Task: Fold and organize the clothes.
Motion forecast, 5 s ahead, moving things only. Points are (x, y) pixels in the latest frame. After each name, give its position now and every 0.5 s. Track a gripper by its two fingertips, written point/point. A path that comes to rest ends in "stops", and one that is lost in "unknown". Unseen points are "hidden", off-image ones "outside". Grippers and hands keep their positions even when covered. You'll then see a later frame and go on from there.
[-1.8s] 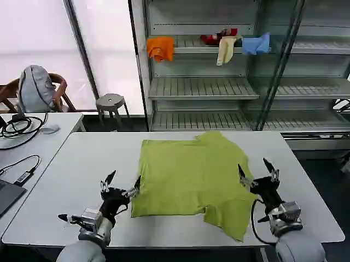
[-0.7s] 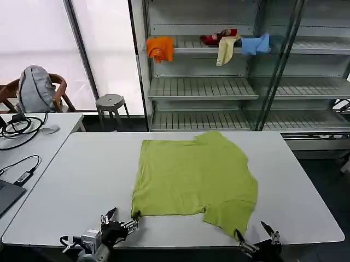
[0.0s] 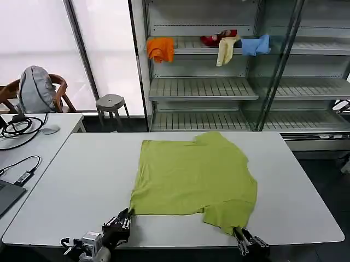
green T-shirt: (198, 181) (197, 179) (196, 174) (195, 168) (193, 163) (193, 162) (192, 162) (192, 162) (193, 164) (194, 166) (192, 174)
robot's left gripper: (132, 210)/(132, 210) (133, 194)/(134, 194) (139, 173)/(140, 173) (139, 169)/(140, 169) (138, 168)/(139, 168) (130, 167)/(146, 168) (125, 166)/(141, 166) (129, 176)/(145, 179) (140, 181)/(140, 181) (139, 185)/(140, 185) (131, 198)/(132, 198)
robot's right gripper: (233, 231)/(233, 231) (235, 207)/(235, 207) (234, 181)/(234, 181) (234, 169)/(234, 169) (234, 166)/(234, 166) (226, 166)/(243, 163) (231, 163)/(249, 161) (245, 173)/(245, 173) (245, 183)/(245, 183) (245, 190)/(245, 190) (248, 200)/(248, 200)

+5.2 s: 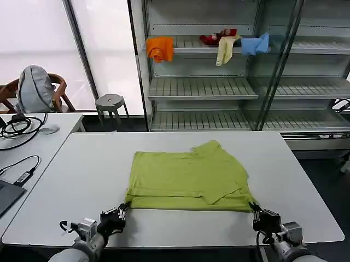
green T-shirt: (191, 180) (185, 192) (183, 199) (183, 199) (183, 199) (183, 199) (183, 199) (183, 199) (182, 199) (182, 200) (181, 202)
robot's left gripper: (126, 206)/(127, 206) (118, 221)/(119, 222) (103, 215)/(124, 221) (107, 190)/(128, 195) (110, 169)/(128, 172) (113, 165)/(129, 167) (121, 165)/(122, 165) (124, 167)/(124, 167) (127, 167)/(127, 167) (126, 164)/(126, 164) (125, 171)/(125, 171)
robot's right gripper: (248, 205)/(248, 205) (247, 218)/(247, 218) (235, 225)/(256, 217) (233, 193)/(254, 187) (214, 160)/(232, 157) (202, 147)/(218, 145) (197, 149)/(212, 147) (203, 151)/(203, 151) (204, 150)/(204, 150) (208, 146)/(208, 146) (217, 159)/(217, 159)

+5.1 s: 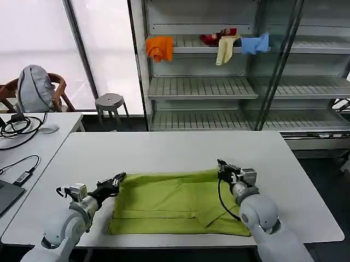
green T-shirt: (181, 203) (181, 206) (181, 208) (182, 209) (183, 210) (183, 210) (183, 210) (183, 210) (183, 210) (180, 209) (146, 206)
robot's left gripper: (126, 173)/(127, 173) (125, 178)/(125, 178) (124, 184)/(125, 184) (125, 189)/(126, 189) (115, 189)/(133, 194) (114, 186)/(132, 191) (105, 194)/(126, 195) (110, 201)/(128, 201) (122, 206)/(123, 206) (122, 204)/(122, 204) (80, 187)/(81, 187)
robot's right gripper: (218, 161)/(218, 161) (223, 170)/(223, 170) (225, 174)/(225, 174) (224, 176)/(224, 176) (215, 181)/(233, 176) (222, 180)/(241, 176) (230, 178)/(251, 173) (235, 175)/(257, 169) stops

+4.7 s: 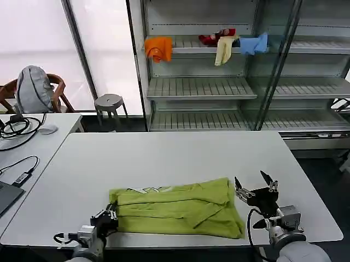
green T-shirt: (178, 209) (125, 204) (133, 205) (142, 206) (147, 207) (147, 207) (147, 207) (147, 207) (147, 207) (147, 207) (149, 207)
robot's left gripper: (112, 200)/(113, 200) (63, 177)/(64, 177) (100, 177)/(101, 177) (147, 183)/(148, 183) (152, 185)/(171, 194) (158, 177)/(178, 185) (116, 181)/(137, 185) (110, 191)/(130, 192) (111, 194)/(130, 194) (126, 198)/(126, 198) (128, 199)/(129, 199)
robot's right gripper: (234, 176)/(257, 171) (235, 175)/(257, 170) (239, 176)/(261, 170) (242, 177)/(264, 172) (241, 177)/(264, 172) (239, 176)/(262, 171) (236, 174)/(259, 169) (237, 175)/(260, 170) stops

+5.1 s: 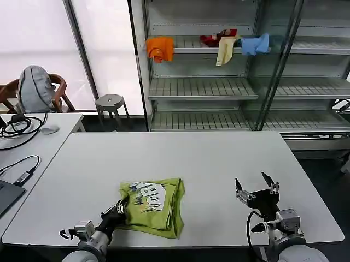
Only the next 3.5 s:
green T-shirt: (150, 207) (112, 198) (66, 193) (115, 199) (147, 198) (161, 196) (167, 198) (167, 198)
robot's left gripper: (128, 197)/(128, 197) (88, 181)/(88, 181) (53, 163)/(54, 163) (139, 183)/(140, 184) (173, 181)/(174, 181) (179, 170)/(199, 179) (153, 151)/(174, 159) (99, 142)/(122, 147)
robot's right gripper: (235, 178)/(258, 172) (233, 175)/(255, 169) (235, 173)/(257, 167) (239, 172)/(262, 166) (244, 159)/(268, 153) (252, 145)/(275, 140) (246, 141)/(269, 136) (239, 142)/(260, 137)

